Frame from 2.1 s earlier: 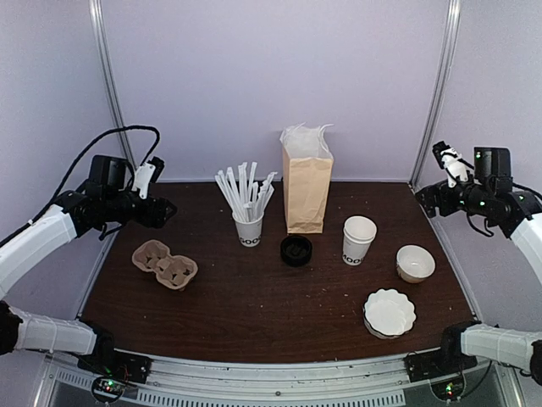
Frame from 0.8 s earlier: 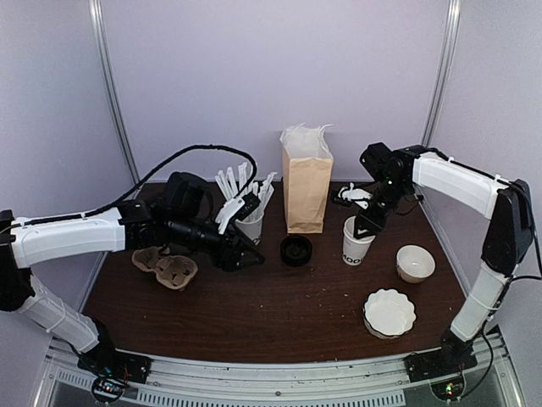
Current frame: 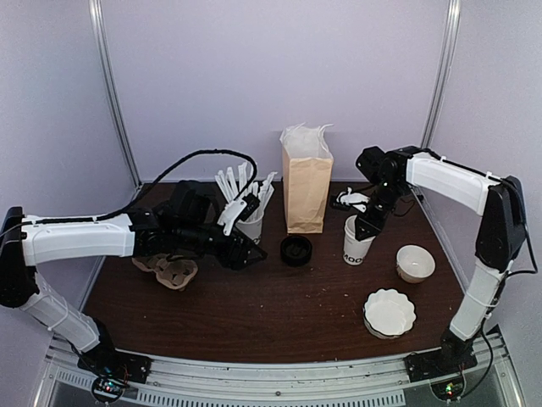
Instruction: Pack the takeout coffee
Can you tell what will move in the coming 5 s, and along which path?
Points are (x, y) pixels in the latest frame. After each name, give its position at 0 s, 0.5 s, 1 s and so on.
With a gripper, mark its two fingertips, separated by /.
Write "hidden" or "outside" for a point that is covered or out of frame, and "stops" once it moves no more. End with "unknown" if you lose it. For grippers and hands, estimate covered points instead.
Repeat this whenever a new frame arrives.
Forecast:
white paper cup (outer): (357, 242) (359, 239) (351, 251) (340, 262) (337, 261) (342, 258) (345, 253) (344, 235) (341, 236) (340, 239) (345, 238)
white paper cup (inner): (359, 237) (362, 233) (354, 246) (343, 257) (341, 256) (345, 252) (348, 248) (347, 231) (345, 231) (344, 234) (349, 233)
robot's left gripper: (253, 245)/(266, 256) (255, 241)/(270, 250) (288, 240)/(306, 239) (309, 245)/(326, 241) (315, 248)/(332, 244) (318, 246)/(334, 242) (315, 247)/(332, 243) (296, 263)/(314, 262) (319, 234)/(337, 231) (325, 237)/(338, 234) (332, 238)/(343, 235)
robot's right gripper: (358, 239)/(360, 235) (360, 237)/(360, 237) (360, 252)/(360, 251) (346, 262)/(346, 261) (345, 259)/(345, 259) (349, 255)/(349, 255) (351, 251)/(351, 251) (351, 236)/(351, 236) (346, 236)/(346, 236) (343, 237)/(344, 237) (349, 238)/(350, 238)

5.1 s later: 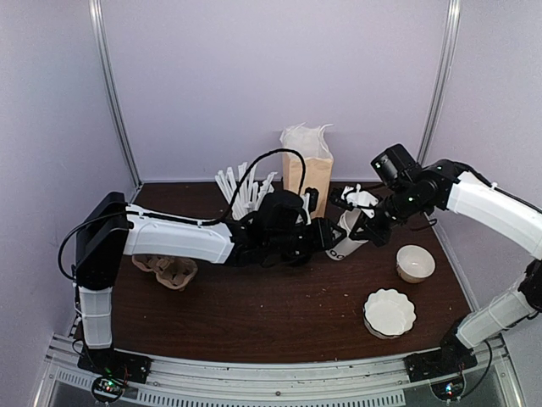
white paper cup (outer): (347, 237) (345, 238) (342, 239) (340, 239) (333, 248) (333, 249) (332, 248) (330, 252) (325, 257) (318, 256) (313, 251)
white paper cup (inner): (351, 232) (349, 233) (347, 233) (344, 234) (338, 242) (337, 243) (337, 242) (347, 229) (361, 214) (373, 209) (376, 221)
robot's left gripper: (333, 238)/(344, 234) (330, 242)/(341, 238) (304, 257)/(314, 255) (304, 243)/(326, 254) (292, 254)/(308, 286) (313, 250)/(328, 282) (315, 253)/(328, 278) (317, 253)/(328, 273) (309, 265)/(320, 285) (300, 268)/(311, 288) (297, 259)/(310, 279)
robot's right gripper: (351, 237)/(351, 237) (354, 238)/(354, 238) (352, 233)/(352, 233) (350, 235)/(350, 234) (349, 240)/(349, 240) (349, 240)/(349, 240) (349, 240)/(349, 240) (355, 229)/(354, 229) (372, 221)/(372, 221) (381, 203)/(381, 202) (374, 225)/(374, 225)

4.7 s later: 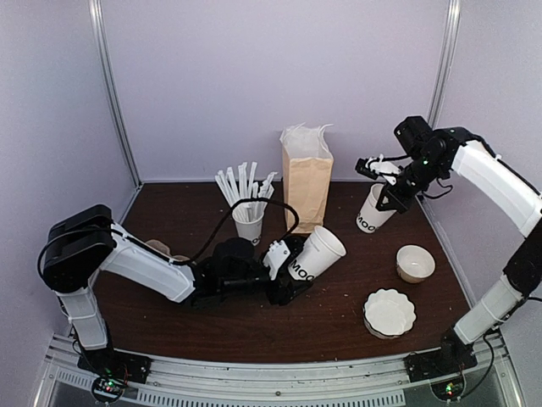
white paper cup (outer): (316, 255) (311, 250) (311, 248) (316, 253) (355, 273) (358, 261) (359, 253) (357, 253) (354, 256) (348, 254) (342, 261)
white paper cup (inner): (377, 209) (376, 228) (376, 234) stops
robot's left gripper: (299, 264)/(312, 283) (295, 257)/(308, 278) (294, 259)/(307, 279) (297, 262)/(310, 282) (297, 259)/(312, 280) (284, 260)/(303, 283) (285, 262)/(305, 283) (287, 262)/(306, 283) (288, 261)/(307, 282) (284, 254)/(303, 269) (309, 251)/(320, 267)
robot's right gripper: (379, 208)/(379, 208) (372, 229)/(373, 229) (371, 230)/(375, 225) (371, 229)/(370, 218) (349, 254)/(347, 244) (369, 263)/(370, 247) (362, 255)/(366, 239) (360, 259)/(365, 241) (357, 269)/(364, 249) (356, 266)/(361, 249) (349, 279)/(348, 261)

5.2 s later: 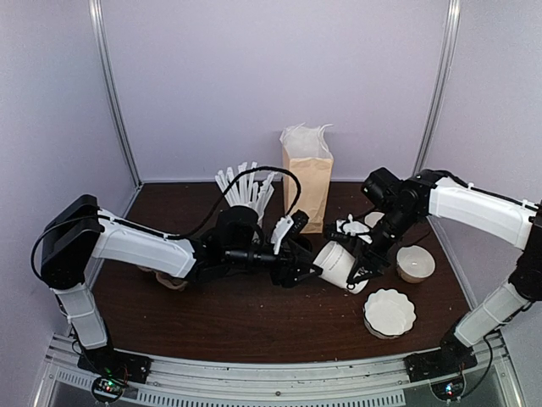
white paper cup (outer): (340, 267) (331, 271) (290, 281) (264, 290) (265, 297) stops
robot's left gripper: (313, 258)/(321, 272) (321, 275)/(321, 275) (287, 270)/(287, 270) (257, 298)/(257, 298) (265, 295)/(267, 308) (256, 244)/(265, 277) (190, 215)/(211, 229) (178, 196)/(201, 209) stops
robot's right gripper: (349, 282)/(347, 265) (349, 286)/(347, 264) (368, 253)/(369, 235) (366, 252)/(369, 234) (365, 251)/(368, 234) (361, 244)/(365, 228) (318, 246)/(320, 234) (301, 261)/(302, 248) (300, 265)/(300, 255) (299, 262)/(299, 258) (298, 265)/(298, 259)

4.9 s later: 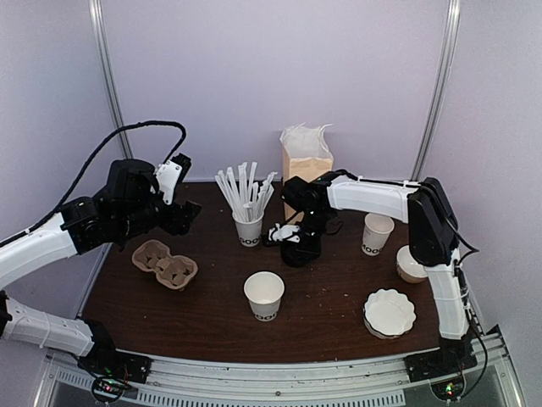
black plastic cup lid: (296, 250) (297, 249) (317, 222) (325, 202) (325, 197) (324, 195) (303, 191) (269, 244) (258, 278) (262, 282) (263, 282)
robot's left gripper: (176, 195)/(200, 208) (176, 194)/(199, 207) (208, 195)/(228, 211) (280, 196)/(298, 228) (311, 188)/(330, 225) (314, 185)/(332, 216) (297, 189)/(314, 216) (253, 234)/(268, 257) (246, 269)/(261, 292) (249, 268)/(264, 291) (251, 268)/(265, 292)
robot's right gripper: (298, 266)/(298, 259) (298, 263)/(298, 261) (314, 234)/(314, 234) (333, 203)/(332, 203) (332, 200)/(331, 199) (330, 201)/(329, 200) (360, 199)/(357, 191) (363, 242)/(366, 230) (360, 246)/(362, 231) stops

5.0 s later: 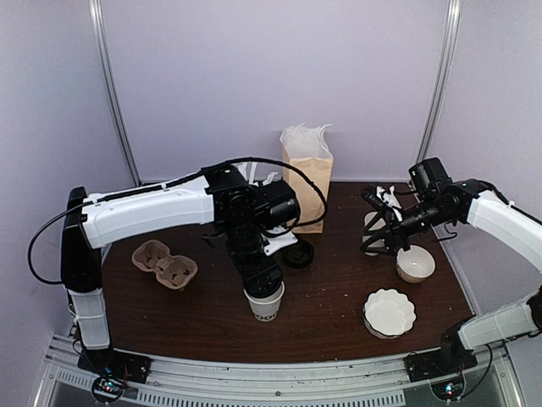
black plastic cup lid: (263, 282) (263, 284) (264, 286) (263, 286) (263, 285) (265, 283) (270, 278) stops
robot's left gripper: (251, 268)/(265, 292) (251, 271)/(265, 295) (253, 270)/(268, 297) (251, 252)/(271, 284) (203, 261)/(224, 276) (233, 279)/(249, 286) (237, 278)/(253, 285) (226, 267)/(244, 278) (216, 261)/(234, 269) (236, 265)/(253, 271) (245, 268)/(261, 275)
robot's right gripper: (361, 249)/(362, 234) (361, 250)/(363, 234) (361, 250)/(363, 234) (362, 249)/(365, 233) (328, 272)/(329, 262) (293, 297)/(293, 289) (292, 299)/(291, 291) (302, 292)/(301, 281) (292, 267)/(293, 260) (329, 249)/(330, 240) (352, 240)/(354, 230)

